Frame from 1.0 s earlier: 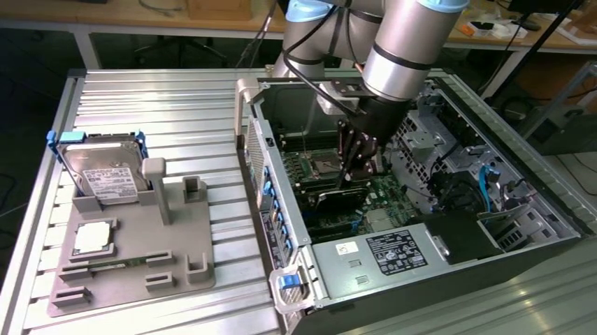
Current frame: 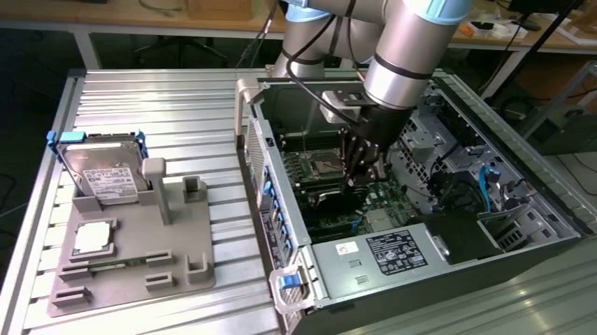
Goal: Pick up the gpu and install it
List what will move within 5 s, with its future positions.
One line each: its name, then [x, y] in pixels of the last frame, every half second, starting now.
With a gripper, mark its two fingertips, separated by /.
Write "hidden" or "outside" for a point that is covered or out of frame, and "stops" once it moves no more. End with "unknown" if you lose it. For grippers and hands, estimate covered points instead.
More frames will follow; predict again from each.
gripper: [345, 190]/[345, 190] [347, 187]/[347, 187] [348, 182]/[348, 182] [342, 181]/[342, 181] [333, 182]/[333, 182] [324, 183]/[324, 184] [316, 184]/[316, 185] [309, 185]/[309, 186] [303, 186]/[304, 186] [297, 187]/[297, 187] [296, 185]/[296, 185]

